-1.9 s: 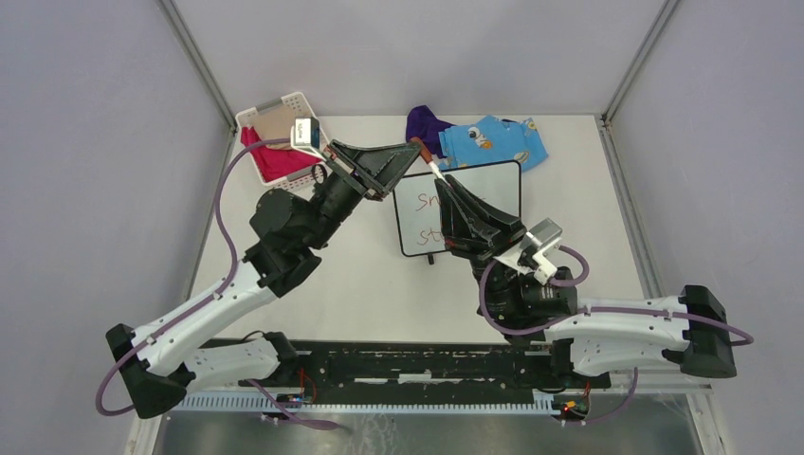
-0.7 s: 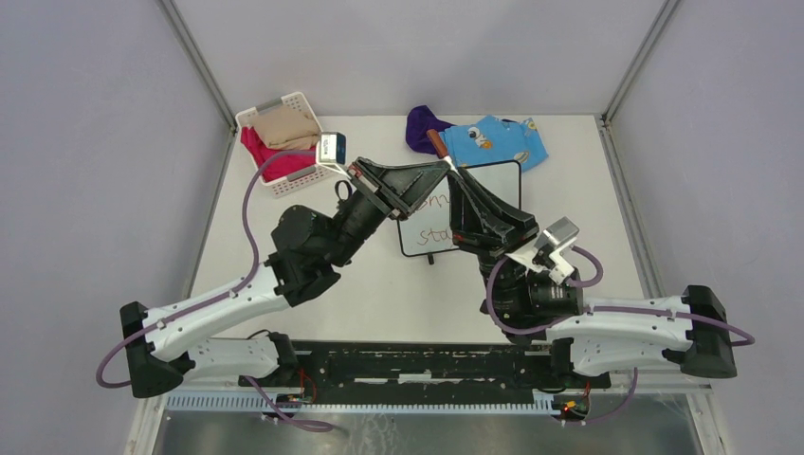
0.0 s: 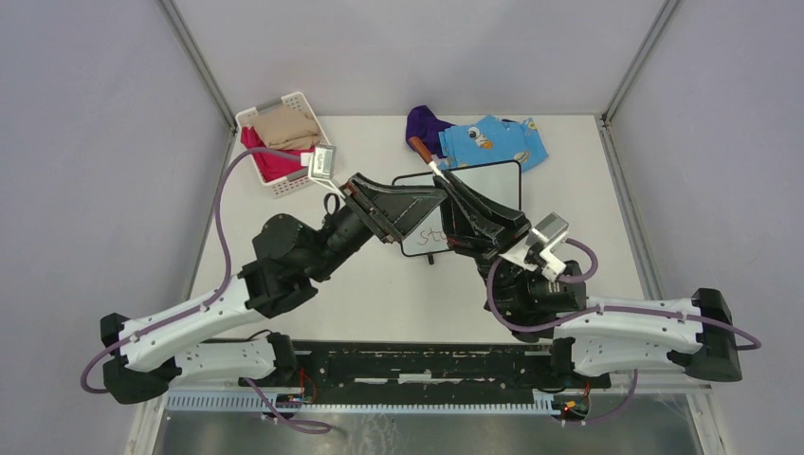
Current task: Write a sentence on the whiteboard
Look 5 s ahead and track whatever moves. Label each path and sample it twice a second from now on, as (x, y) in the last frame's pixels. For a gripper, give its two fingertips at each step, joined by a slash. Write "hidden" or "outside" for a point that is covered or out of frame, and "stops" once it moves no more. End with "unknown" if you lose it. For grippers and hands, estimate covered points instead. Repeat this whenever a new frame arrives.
white marker with red cap: (445, 181) (446, 189) (447, 197) (447, 197) (447, 197) (453, 193) (451, 187) (434, 188) stops
robot's left gripper: (436, 186)/(444, 189) (418, 156)/(425, 160) (424, 155)/(427, 157) (427, 157)/(427, 157) (429, 157)/(429, 157) (440, 154)/(440, 153) (445, 152)/(445, 152) (433, 180)/(436, 180) (423, 186)/(430, 188) (413, 159)/(417, 158) (424, 162)/(424, 162)
robot's right gripper: (439, 174)/(444, 171) (441, 190)/(445, 187) (442, 193)/(446, 189) (443, 192)/(447, 189) (442, 191)/(446, 188) (445, 186)/(449, 183) (442, 179)/(446, 175) (430, 182)/(434, 179) (428, 185)/(432, 182) stops

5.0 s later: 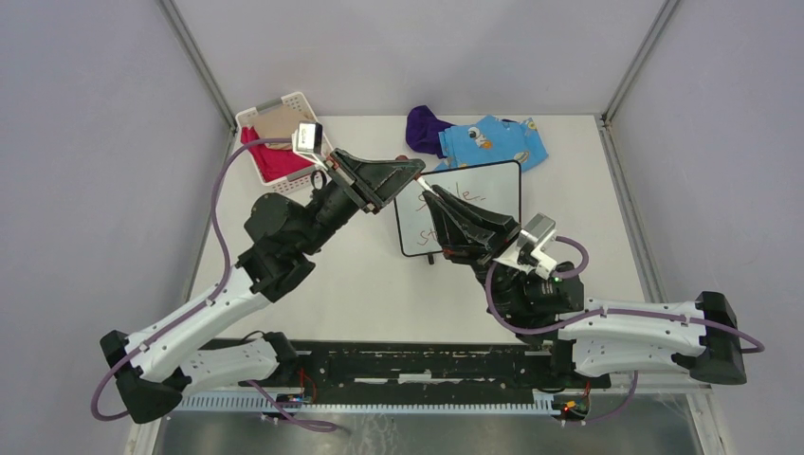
white marker with red cap: (432, 192) (436, 190) (432, 192) (435, 195) (418, 192) (358, 210) (351, 241) (353, 257) (356, 262) stops
robot's left gripper: (424, 162)/(424, 161) (431, 161)/(431, 160) (432, 176)/(432, 174) (432, 176)/(432, 176) (417, 176)/(417, 176) (354, 196)/(354, 196) (350, 227)/(350, 227) (354, 246)/(354, 246) (359, 251)/(359, 251) stops
robot's right gripper: (428, 189)/(432, 186) (433, 186)/(437, 182) (429, 187)/(433, 184) (426, 194)/(437, 186) (427, 231)/(464, 196) (454, 264)/(492, 247) (456, 269)/(494, 252) (459, 274)/(494, 255) (462, 267)/(499, 252) (466, 263)/(505, 251) (468, 264)/(506, 252)

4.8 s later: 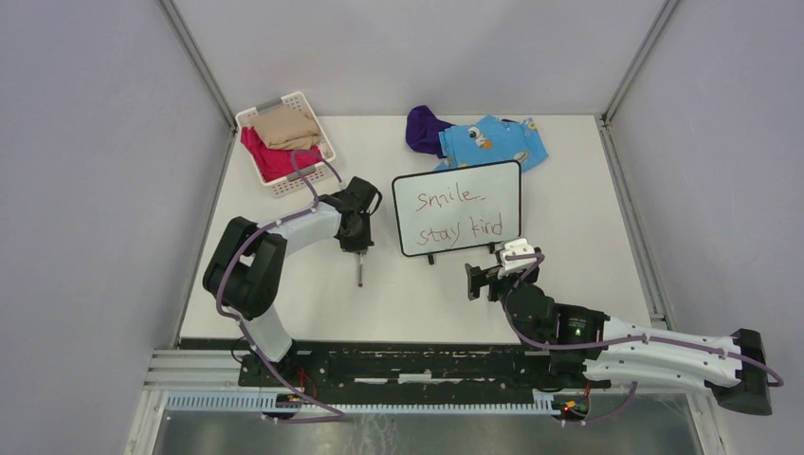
robot's left gripper: (363, 252)/(363, 252) (360, 252)/(367, 251) (361, 254)/(367, 254) (355, 256)/(368, 256) (351, 229)/(371, 227) (337, 210)/(372, 210) (332, 201)/(368, 199) (334, 182)/(369, 177) (316, 151)/(353, 148) (265, 120)/(302, 119) (275, 130)/(316, 132)
robot's right gripper: (467, 264)/(505, 251) (469, 265)/(507, 253) (471, 265)/(509, 253) (471, 266)/(509, 254) (469, 264)/(507, 250) (463, 256)/(502, 243) (457, 254)/(494, 238) (462, 212)/(502, 201) (477, 167)/(525, 158) (478, 165)/(534, 151) (443, 143)/(504, 124)

